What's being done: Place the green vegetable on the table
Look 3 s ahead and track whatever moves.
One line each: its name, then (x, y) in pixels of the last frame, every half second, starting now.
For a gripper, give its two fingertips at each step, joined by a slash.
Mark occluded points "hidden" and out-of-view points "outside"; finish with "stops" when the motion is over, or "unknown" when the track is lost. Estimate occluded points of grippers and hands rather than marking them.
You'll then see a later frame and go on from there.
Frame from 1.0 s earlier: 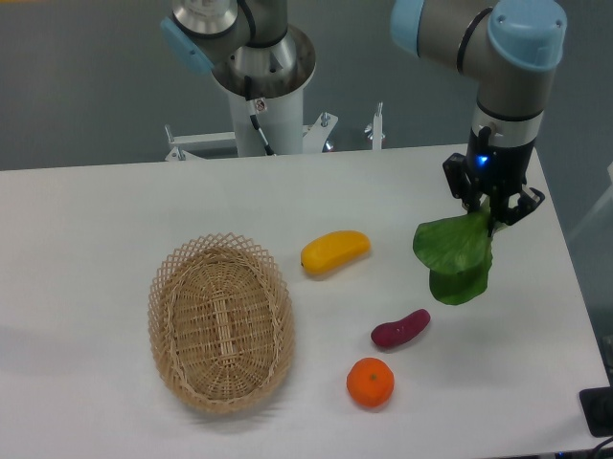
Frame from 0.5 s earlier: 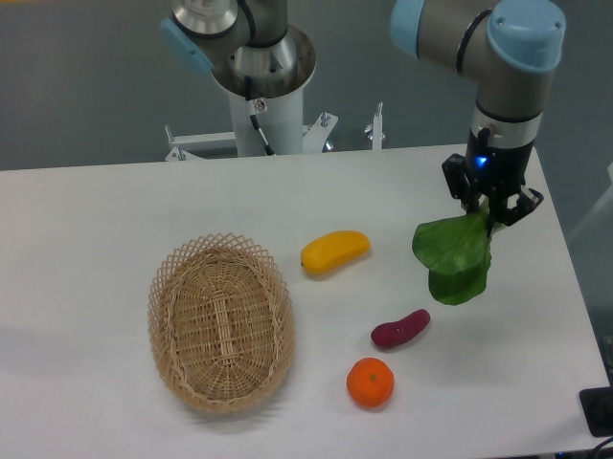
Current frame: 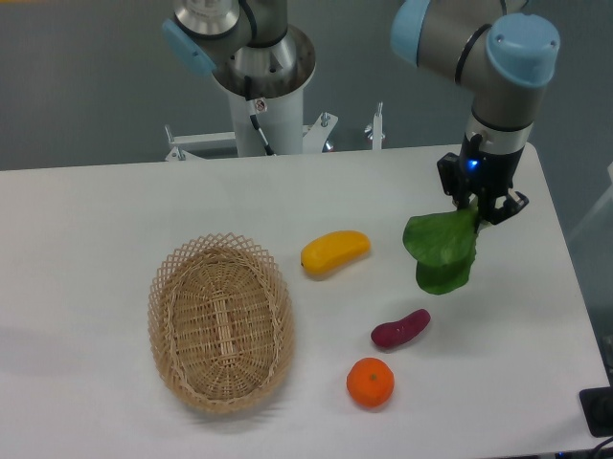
green leafy bok choy: (445, 247) (437, 244) (421, 250) (416, 251) stops
gripper: (478, 227)/(460, 215) (469, 228)/(454, 216) (451, 236)/(438, 223) (449, 238)/(431, 220) (462, 241)/(428, 209) (509, 231)/(466, 203) (553, 197)/(502, 167)

